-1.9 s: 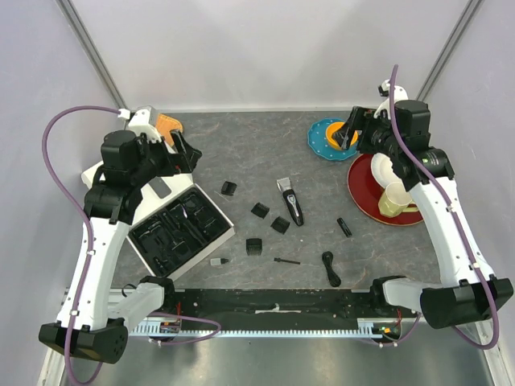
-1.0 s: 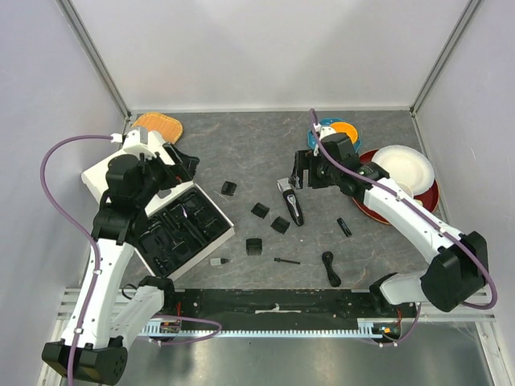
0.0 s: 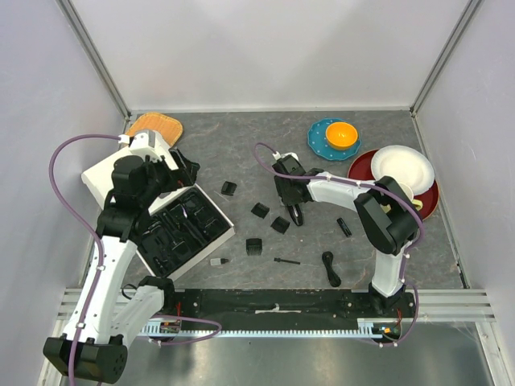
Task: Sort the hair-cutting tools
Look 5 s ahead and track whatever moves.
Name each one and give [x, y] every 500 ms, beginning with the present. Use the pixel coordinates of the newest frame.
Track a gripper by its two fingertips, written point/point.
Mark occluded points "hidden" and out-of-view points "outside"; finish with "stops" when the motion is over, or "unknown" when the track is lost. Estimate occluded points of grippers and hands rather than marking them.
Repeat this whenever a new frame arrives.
black and silver hair clipper: [291, 201] [285, 198] [223, 189] [185, 219] [187, 223] stops
robot's left gripper: [171, 169]/[197, 164] [167, 171]/[193, 165] [146, 165]/[172, 151] [129, 170]/[149, 150] [133, 174]/[152, 154] [133, 176]/[152, 156] [134, 176]/[153, 157] [134, 176]/[153, 157] [136, 177]/[155, 157] [142, 176]/[160, 157] [153, 170]/[169, 154]
robot's right gripper: [285, 201]/[295, 199] [281, 196]/[290, 194] [213, 190]/[221, 186] [179, 221]/[187, 215] [181, 223]/[189, 217] [180, 224]/[191, 216] [182, 221]/[187, 216] [186, 221]/[188, 219] [184, 219]/[195, 211] [215, 204]/[229, 196] [243, 227]/[264, 220]

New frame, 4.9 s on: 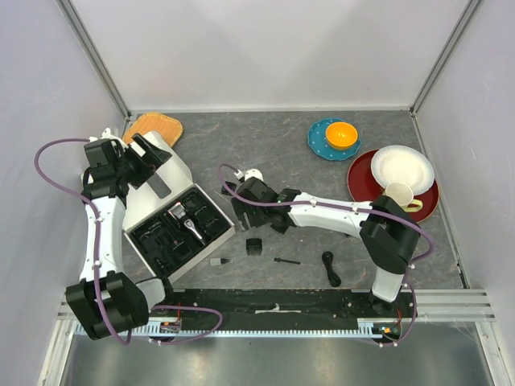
robot's right gripper: [242, 223]/[262, 215] [241, 241]/[262, 234] [243, 244]/[261, 238] [243, 245]/[263, 239] [245, 245]/[259, 241] [241, 238]/[255, 234] [193, 225]/[207, 219] [169, 245]/[182, 237] [169, 247]/[180, 238] [175, 248]/[186, 239] [173, 251]/[187, 238]

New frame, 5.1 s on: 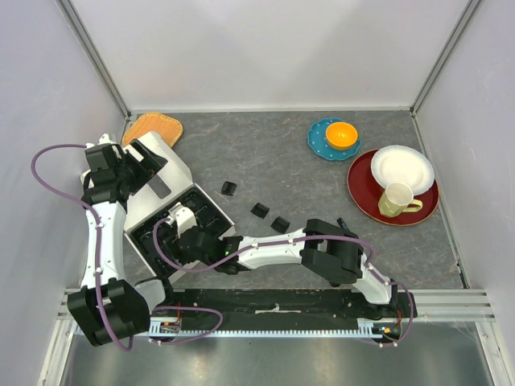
robot's left gripper: [148, 177]/[165, 160] [148, 177]/[165, 160] [147, 177]/[165, 161] [147, 177]/[165, 161] [147, 177]/[165, 161] [147, 178]/[165, 160] [149, 180]/[167, 162] [163, 177]/[178, 162] [172, 176]/[187, 162] [176, 176]/[191, 164] [184, 179]/[201, 168]
robot's right gripper: [172, 251]/[187, 238] [175, 249]/[183, 242] [177, 248]/[182, 244] [178, 248]/[181, 245] [179, 247]/[183, 243] [176, 235]/[190, 225] [232, 213]/[250, 207] [290, 229]/[311, 227] [310, 241]/[332, 240] [325, 227]/[347, 228] [306, 220]/[326, 220]

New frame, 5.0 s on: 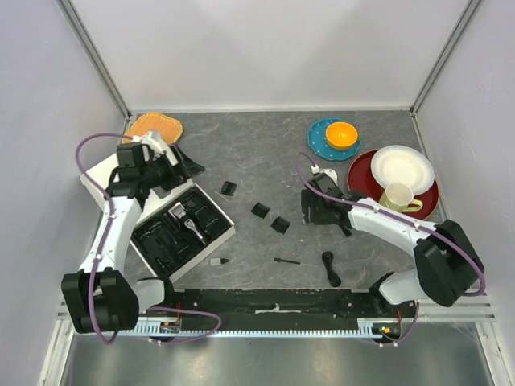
short black guide comb: [280, 225] [280, 225] [280, 225] [281, 225] [284, 224] [284, 226] [283, 227] [280, 227] [255, 207] hidden hidden
robot's left gripper: [187, 179]/[204, 169] [243, 209]/[259, 203] [265, 230]/[282, 224] [273, 229]/[285, 221] [278, 227]/[285, 221] [277, 227]/[282, 223] [278, 226]/[279, 225] [278, 223]/[279, 223] [262, 205]/[262, 205] [215, 205]/[215, 205] [206, 222]/[206, 222]
robot's right gripper: [304, 219]/[324, 219] [291, 211]/[306, 212] [293, 212]/[303, 213] [289, 206]/[297, 208] [287, 209]/[290, 209] [284, 217]/[286, 218] [284, 219]/[286, 220] [283, 219]/[287, 223] [288, 200]/[298, 208] [289, 199]/[301, 206] [289, 205]/[301, 212]

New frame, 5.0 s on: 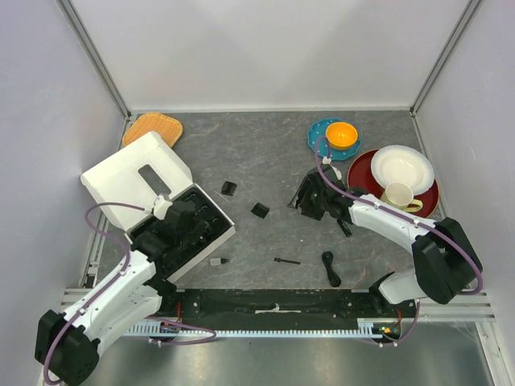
short black guide comb: [260, 210] [260, 210] [260, 210] [260, 210] [260, 210] [260, 210] [260, 210] [260, 210] [261, 211] [261, 207] [253, 192]
robot's left gripper: [206, 222]/[206, 222] [209, 219]/[209, 219] [211, 220]/[211, 220] [209, 230]/[211, 225] [200, 226]/[210, 214] [212, 212]/[226, 203] [209, 210]/[223, 202] [210, 209]/[225, 202] [204, 204]/[219, 197] [211, 208]/[226, 202] [229, 209]/[242, 206]
robot's right gripper: [289, 205]/[301, 212] [290, 207]/[301, 214] [289, 208]/[301, 214] [289, 209]/[301, 216] [288, 211]/[302, 218] [254, 207]/[272, 209] [255, 205]/[278, 210] [253, 204]/[275, 210] [255, 207]/[276, 212] [260, 210]/[272, 213] [250, 199]/[263, 204]

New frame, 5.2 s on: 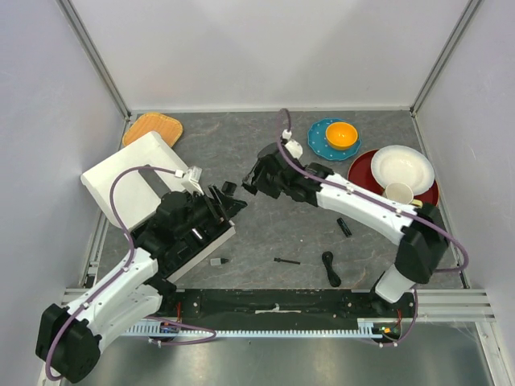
short black guide comb: [250, 187] [249, 171] [253, 169] [254, 170] [254, 170] [239, 178] [216, 190] [199, 198] [198, 209] [200, 212] [202, 214]
robot's left gripper: [234, 204]/[246, 202] [251, 189]/[260, 195] [246, 178]/[255, 182] [251, 174]/[257, 176] [257, 172]/[259, 172] [252, 176]/[252, 176] [220, 188]/[220, 188] [207, 197]/[207, 197] [206, 210]/[206, 210] [206, 211]/[206, 211] [205, 217]/[210, 211]
robot's right gripper: [246, 181]/[258, 187] [246, 163]/[256, 171] [250, 160]/[260, 169] [251, 161]/[260, 170] [251, 164]/[259, 174] [257, 163]/[272, 178] [271, 194]/[288, 201] [282, 224]/[298, 228] [279, 223]/[294, 226] stops

